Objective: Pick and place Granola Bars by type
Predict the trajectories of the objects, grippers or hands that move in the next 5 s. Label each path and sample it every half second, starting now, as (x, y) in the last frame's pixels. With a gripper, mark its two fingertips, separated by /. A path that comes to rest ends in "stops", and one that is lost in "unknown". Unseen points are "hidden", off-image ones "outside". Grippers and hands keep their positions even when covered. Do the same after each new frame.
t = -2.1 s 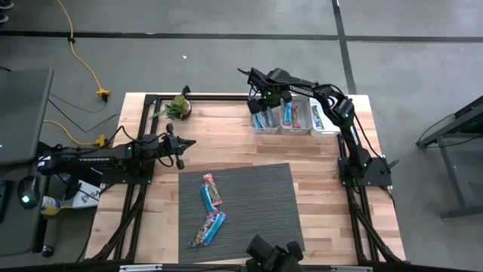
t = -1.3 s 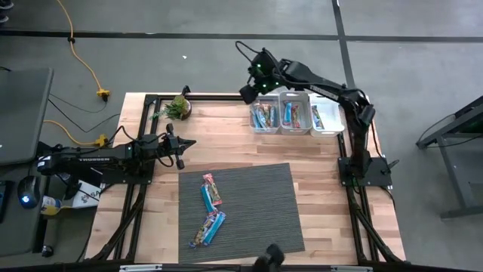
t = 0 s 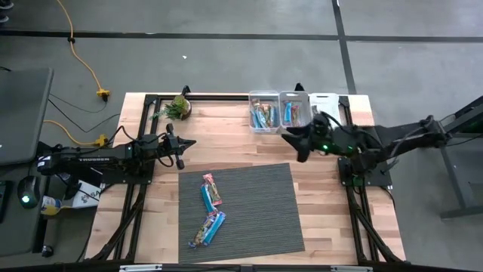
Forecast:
robot's left gripper: (196, 142)/(196, 142) (199, 152)/(199, 153) (199, 150)/(199, 150) (189, 136)/(189, 136) (150, 119)/(150, 120) (141, 119)/(141, 120) (140, 134)/(141, 134) (155, 140)/(155, 140) (163, 157)/(163, 158) (162, 194)/(163, 195) (167, 223)/(168, 224)
robot's right gripper: (280, 134)/(284, 128) (295, 137)/(298, 132) (302, 136)/(305, 130) (310, 135)/(314, 129) (317, 132)/(322, 126) (320, 133)/(326, 127) stops

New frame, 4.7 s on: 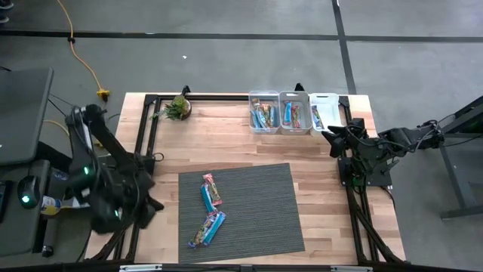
robot's left gripper: (164, 207)/(165, 208) (179, 226)/(180, 227) (205, 230)/(206, 231) (202, 221)/(211, 225) (199, 223)/(208, 228) (200, 227)/(209, 233) (199, 230)/(208, 235) (202, 232)/(205, 234) (198, 228)/(200, 230) (197, 223)/(199, 224) (197, 221)/(200, 222)
robot's right gripper: (321, 132)/(327, 127) (320, 135)/(326, 130) (318, 145)/(323, 138) (318, 147)/(322, 139) stops

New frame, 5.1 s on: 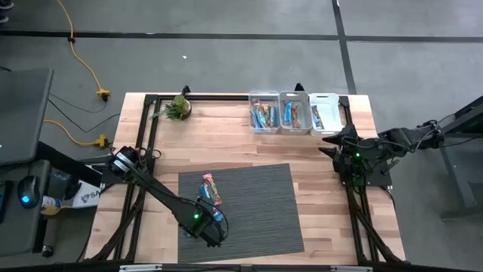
nut granola bar in clear and dark blue wrapper: (201, 224) (236, 200) (272, 175) (286, 162) (288, 159) (288, 159) (288, 160) (288, 161) (288, 162) (288, 162) (288, 157)
robot's left gripper: (198, 221)/(200, 222) (225, 205)/(226, 206) (272, 177)/(273, 179) (288, 159)/(289, 161) (290, 158)/(290, 160) (290, 158)/(291, 161) (290, 159)/(291, 161) (290, 161)/(291, 163) stops
robot's right gripper: (318, 148)/(322, 140) (317, 149)/(320, 141) (308, 153)/(309, 144) (297, 158)/(297, 148) (288, 159)/(286, 148) (281, 164)/(279, 154) (281, 162)/(279, 154) stops

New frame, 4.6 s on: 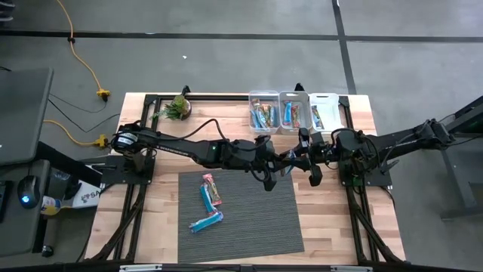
nut granola bar in clear and dark blue wrapper: (288, 162) (288, 156) (289, 151) (290, 146) (308, 116) (317, 115) stops
robot's left gripper: (290, 161)/(291, 163) (289, 157)/(292, 166) (284, 155)/(290, 171) (259, 151)/(268, 163) (247, 151)/(257, 162) (245, 151)/(255, 162) (240, 153)/(250, 164) (239, 153)/(248, 165) (239, 153)/(248, 165) (230, 151)/(240, 163) (200, 176)/(209, 191)
robot's right gripper: (280, 161)/(280, 157) (280, 161)/(280, 158) (280, 157)/(279, 155) (281, 142)/(281, 140) (293, 109)/(294, 108) (323, 93)/(325, 93) (317, 104)/(319, 103) (315, 106)/(319, 106) (313, 96)/(320, 95) (311, 84)/(316, 80) (319, 100)/(322, 94)

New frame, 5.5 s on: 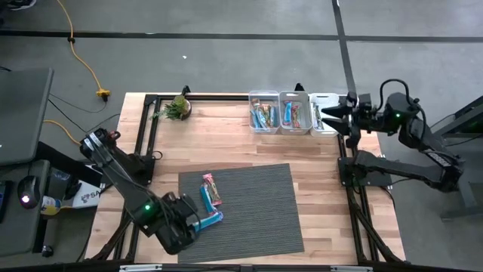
granola bar in light blue wrapper: (206, 222) (206, 222) (206, 222) (206, 222) (206, 222) (208, 222) (211, 221) (228, 216) (252, 198) (284, 164) (297, 148)
robot's left gripper: (187, 213)/(195, 227) (193, 216)/(200, 230) (192, 213)/(198, 227) (196, 219)/(201, 233) (197, 218)/(200, 230) (199, 219)/(201, 226) (201, 219)/(202, 224) (208, 221)/(210, 226) (249, 200)/(251, 206) (285, 157)/(288, 164) (290, 146)/(293, 154)
robot's right gripper: (320, 119)/(320, 111) (321, 124)/(321, 116) (321, 125)/(320, 117) (321, 125)/(320, 117) (321, 126)/(320, 117) (321, 126)/(320, 117) (321, 126)/(320, 118) (321, 126)/(320, 118) (320, 126)/(320, 118) (320, 134)/(316, 125) (313, 143)/(308, 132)

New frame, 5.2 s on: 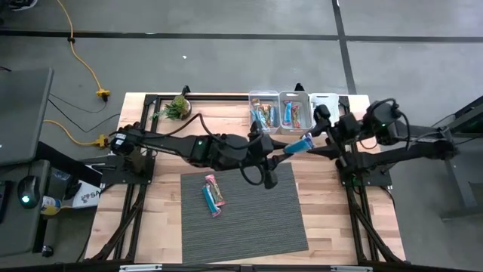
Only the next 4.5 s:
granola bar in light blue wrapper: (297, 147) (297, 147) (297, 146) (298, 146) (299, 147) (298, 147) (303, 147) (305, 126) (309, 91) (327, 94)
robot's left gripper: (291, 145)/(293, 152) (291, 145)/(293, 152) (291, 145)/(293, 152) (291, 145)/(293, 152) (291, 145)/(294, 152) (290, 145)/(292, 153) (285, 142)/(290, 158) (244, 141)/(252, 154) (218, 161)/(227, 173) (201, 181)/(210, 191)
robot's right gripper: (307, 150)/(302, 138) (304, 151)/(297, 135) (298, 156)/(290, 139) (296, 155)/(289, 141) (295, 154)/(292, 148) (294, 153)/(292, 150) (297, 152)/(296, 149) (292, 130)/(291, 127) (296, 89)/(297, 88) (322, 80)/(324, 79)

